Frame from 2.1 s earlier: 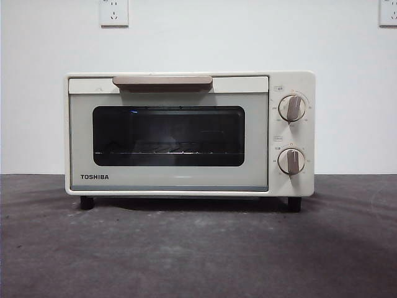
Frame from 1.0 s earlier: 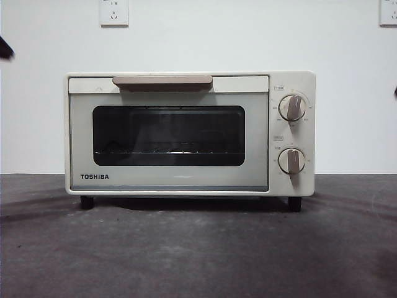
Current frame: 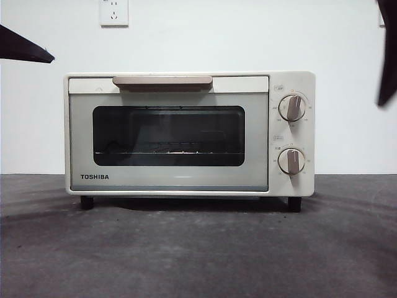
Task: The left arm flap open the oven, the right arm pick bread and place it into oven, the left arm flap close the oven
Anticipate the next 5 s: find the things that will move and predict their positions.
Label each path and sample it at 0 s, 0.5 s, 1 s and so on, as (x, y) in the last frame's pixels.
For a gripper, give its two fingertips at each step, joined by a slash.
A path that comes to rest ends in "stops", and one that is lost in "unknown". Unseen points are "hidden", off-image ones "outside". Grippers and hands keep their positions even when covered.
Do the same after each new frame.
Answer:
toaster oven door with glass window: (169, 133) (169, 133) (169, 133) (169, 133) (168, 133) (166, 133) (162, 147) (151, 188) (153, 203) (153, 207) (153, 207)
golden bread: hidden hidden hidden hidden hidden hidden hidden hidden (259, 67) (198, 105) (178, 128)
left gripper: (50, 62)/(54, 58) (64, 38)/(69, 32) (96, 28)/(101, 19) (146, 75)/(150, 71) (152, 77)/(156, 74) (152, 83)/(156, 79) (145, 125)/(150, 119) (84, 168)/(91, 163) (32, 81)/(42, 74) outside outside
right gripper: (379, 104)/(383, 106) (395, 199)/(396, 200) outside outside outside outside outside outside (263, 42)/(278, 66) (203, 88)/(213, 101) (177, 116)/(190, 126)

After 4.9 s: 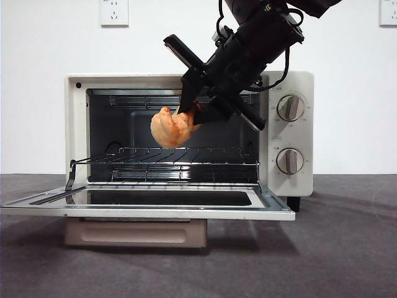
toaster oven door with glass window: (153, 207) (153, 207) (153, 207) (153, 207) (153, 207) (153, 207) (153, 207) (153, 207) (153, 206) (154, 195) (157, 160)
golden bread: (176, 127) (192, 137) (190, 141) (191, 142) (192, 142) (192, 142) (192, 142) (192, 142) (192, 142) (192, 140) (193, 134)
right gripper: (179, 117)/(188, 124) (163, 112)/(205, 142) (169, 102)/(213, 135) (196, 60)/(247, 102) (304, 0)/(339, 42) outside outside outside outside outside outside

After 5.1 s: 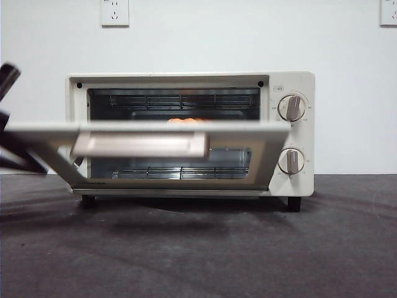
toaster oven door with glass window: (158, 155) (168, 133) stops
left gripper: (45, 173)/(47, 170) (71, 110)/(73, 107) (80, 76)/(81, 73) (82, 12)/(84, 8) outside outside outside outside outside outside outside

